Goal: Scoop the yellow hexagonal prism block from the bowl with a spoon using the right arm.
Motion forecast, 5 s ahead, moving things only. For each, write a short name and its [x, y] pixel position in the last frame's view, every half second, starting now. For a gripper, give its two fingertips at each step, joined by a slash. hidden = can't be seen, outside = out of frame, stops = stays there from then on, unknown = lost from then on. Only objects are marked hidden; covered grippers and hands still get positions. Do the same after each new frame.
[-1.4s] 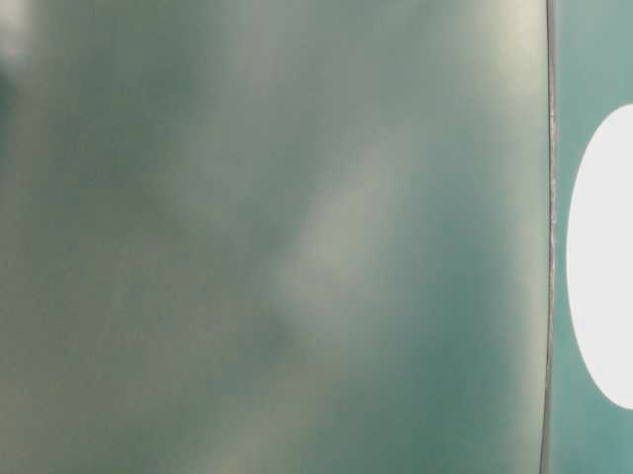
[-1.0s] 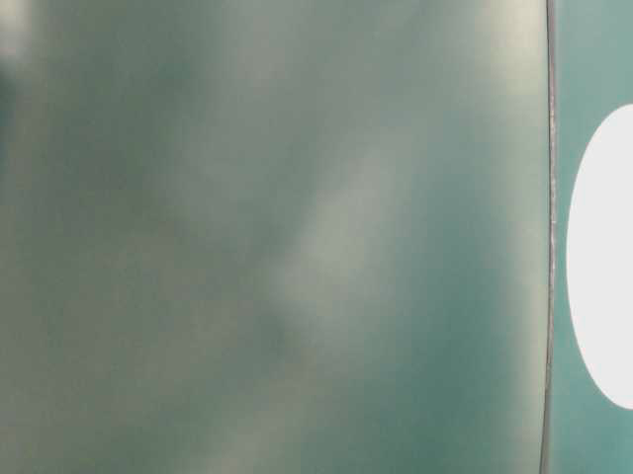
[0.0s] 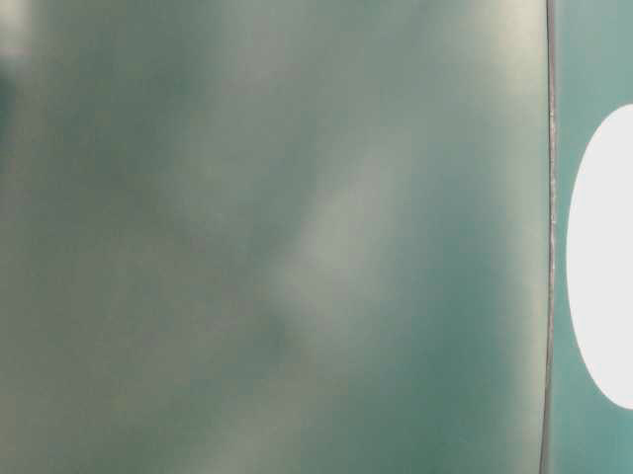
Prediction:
red plastic spoon: hidden hidden [576, 24] [547, 56] [539, 95] [537, 133] [536, 172] [556, 151] [572, 150] [609, 141] [622, 146]
robot's right gripper: outside outside outside [522, 17]/[509, 37] [458, 68]/[459, 81] [488, 117]/[489, 125] [495, 151]/[503, 148] [503, 151]/[502, 146] [535, 150]/[527, 145] [572, 139]/[558, 136] [593, 145]/[574, 142]

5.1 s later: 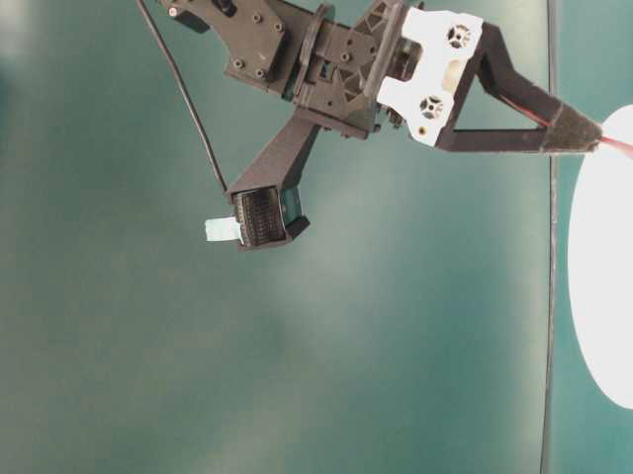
red plastic spoon: [623, 147] [627, 160] [621, 191] [606, 215] [595, 230] [587, 242] [580, 255] [576, 260] [575, 261] [570, 268] [569, 270]
yellow hexagonal prism block: hidden hidden hidden hidden hidden [631, 362] [626, 368] [622, 368] [619, 369] [614, 370] [613, 370]
robot's right gripper: [592, 150]/[573, 146] [600, 170]/[580, 164] [588, 196]/[570, 188] [573, 219]/[556, 208] [561, 234]/[546, 222] [552, 245]/[538, 232] [543, 256]/[529, 242] [539, 260]/[525, 246] [539, 260]/[526, 246] [532, 268]/[519, 253] [531, 269]/[518, 255]

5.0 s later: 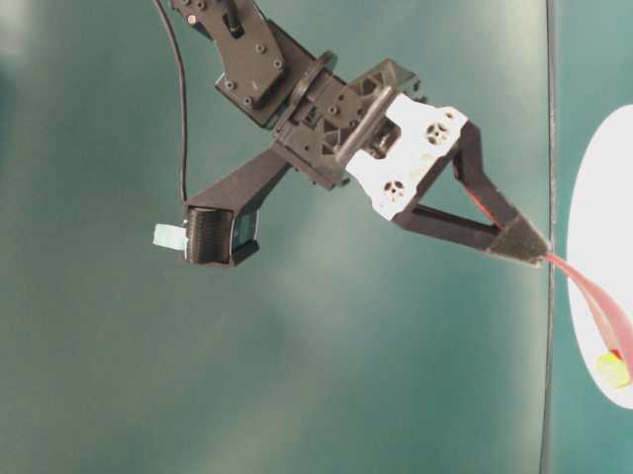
red plastic spoon: [569, 270] [548, 272] [530, 286] [498, 299] [471, 283] [452, 263] [408, 251] [344, 237] [288, 226] [253, 216] [222, 196]
yellow hexagonal prism block: [613, 370] [589, 371] [590, 374] [569, 378] [540, 367] [518, 350] [464, 345] [386, 335] [317, 329] [271, 315] [234, 285]
robot's right gripper: [531, 269]/[518, 255] [510, 268]/[498, 255] [484, 292]/[474, 277] [465, 308]/[456, 292] [425, 287]/[421, 273] [411, 263]/[409, 252] [371, 244]/[374, 235] [295, 218]/[306, 214] [249, 201]/[265, 199] [221, 191]/[238, 192] [175, 150]/[197, 157]

